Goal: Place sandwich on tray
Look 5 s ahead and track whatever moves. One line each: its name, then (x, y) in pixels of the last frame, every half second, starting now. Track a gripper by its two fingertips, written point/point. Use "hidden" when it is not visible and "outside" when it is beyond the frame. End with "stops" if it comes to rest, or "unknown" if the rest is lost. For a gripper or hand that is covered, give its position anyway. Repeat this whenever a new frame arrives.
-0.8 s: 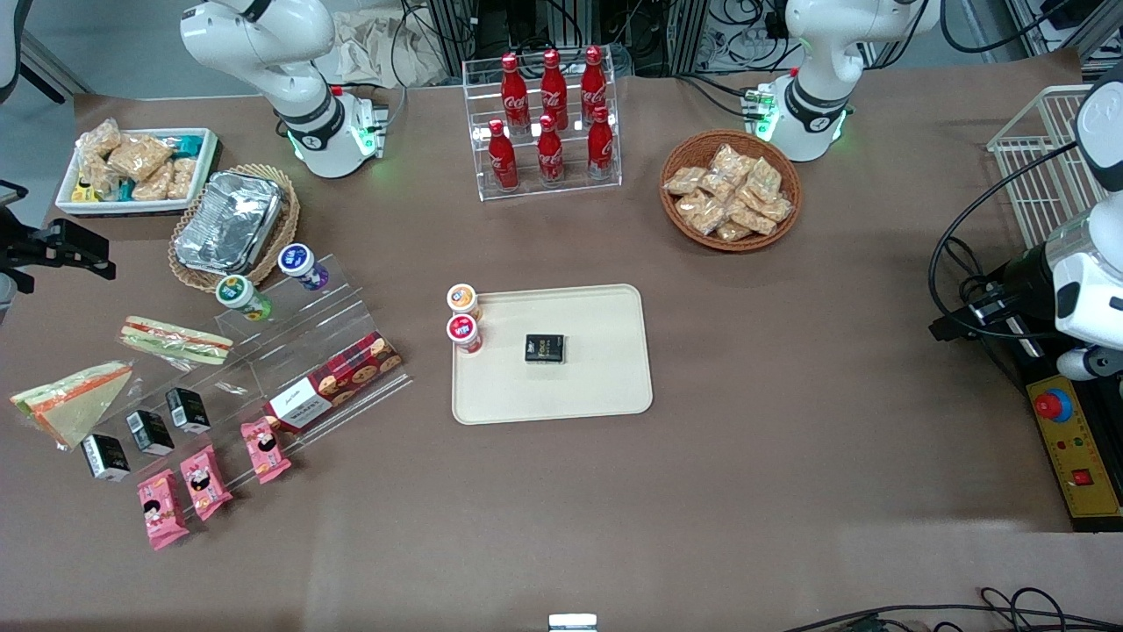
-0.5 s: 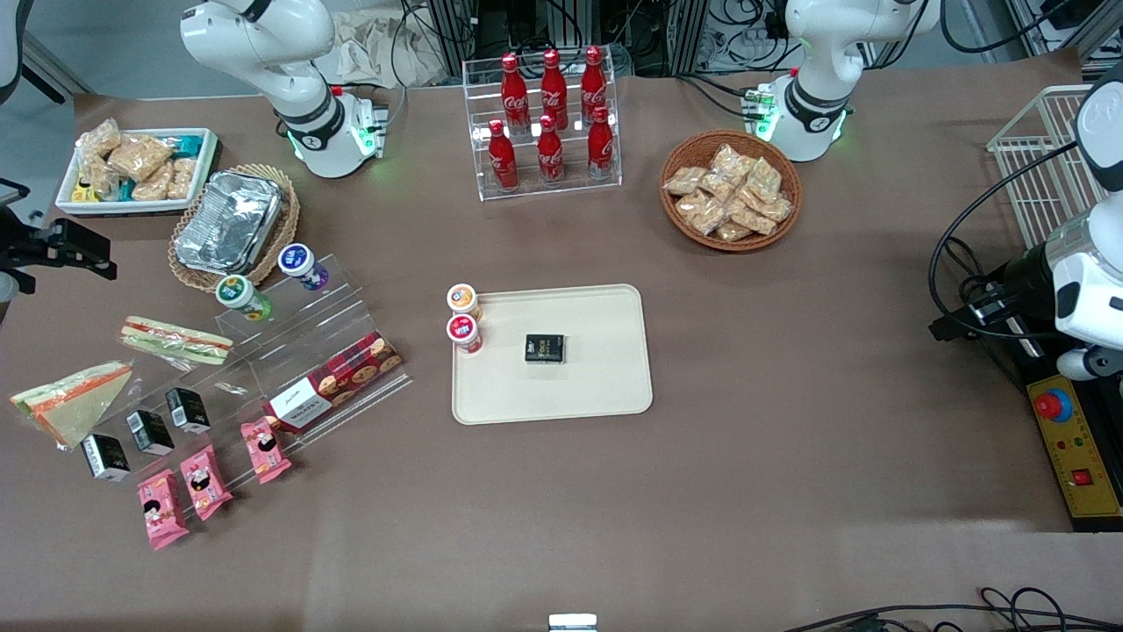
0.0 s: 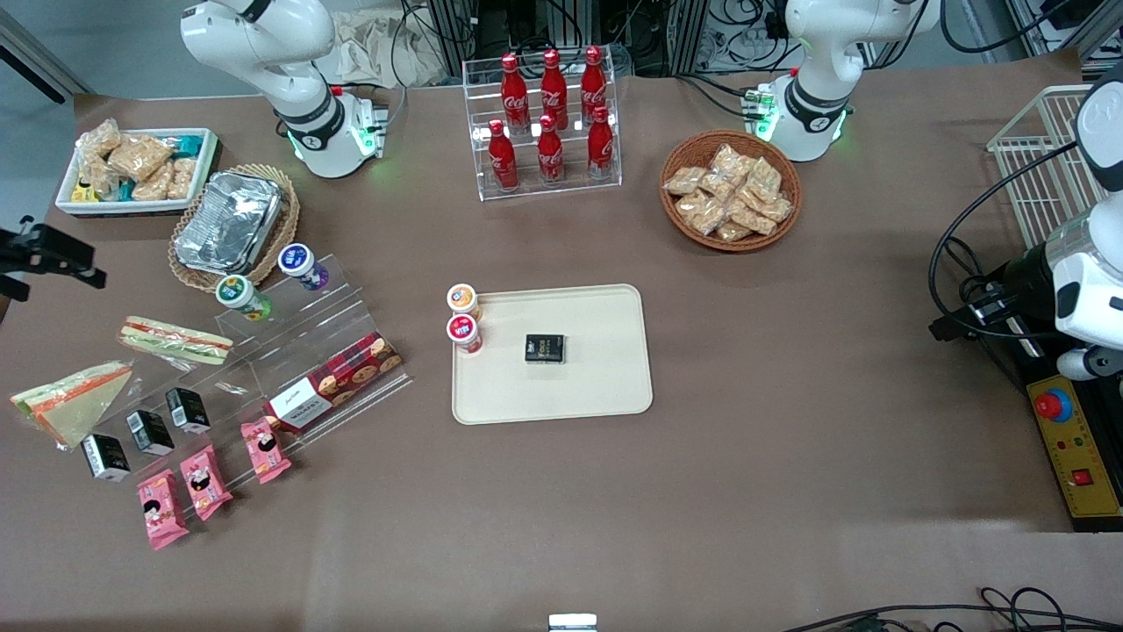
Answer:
wrapped triangular sandwich: (72, 402) (72, 402) (72, 402) (72, 402) (72, 402) (72, 402) (53, 406) (44, 399) (98, 409) (259, 389) (421, 372)
gripper: (36, 292)/(106, 280) (1, 309)/(66, 306) (2, 349)/(65, 353) outside/(48, 389) (14, 385)/(65, 401) (29, 392)/(74, 406) (33, 402)/(50, 407) (12, 394)/(22, 397) (70, 405)/(82, 404) (230, 390)/(241, 382) (410, 365)/(416, 355)

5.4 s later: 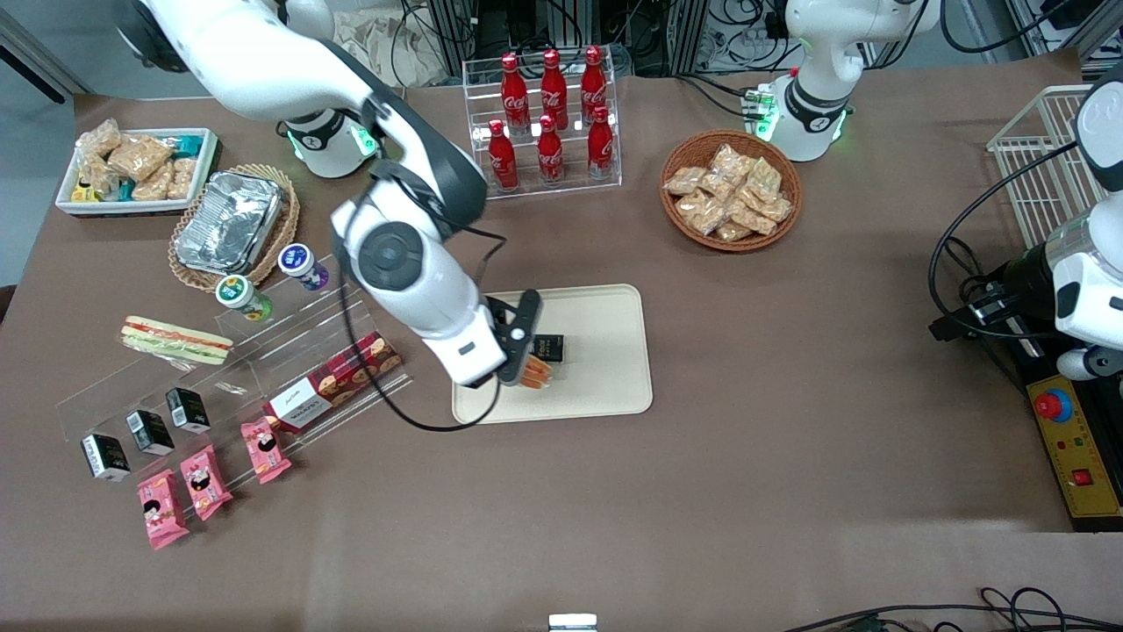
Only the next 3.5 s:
wrapped triangular sandwich: (523, 369) (544, 381) stops
gripper: (500, 366)/(503, 357) (525, 379)/(527, 371) (529, 383)/(535, 369) (521, 401)/(538, 357) (505, 406)/(527, 356) (404, 409)/(446, 361) (272, 398)/(328, 359) (141, 351)/(209, 328)

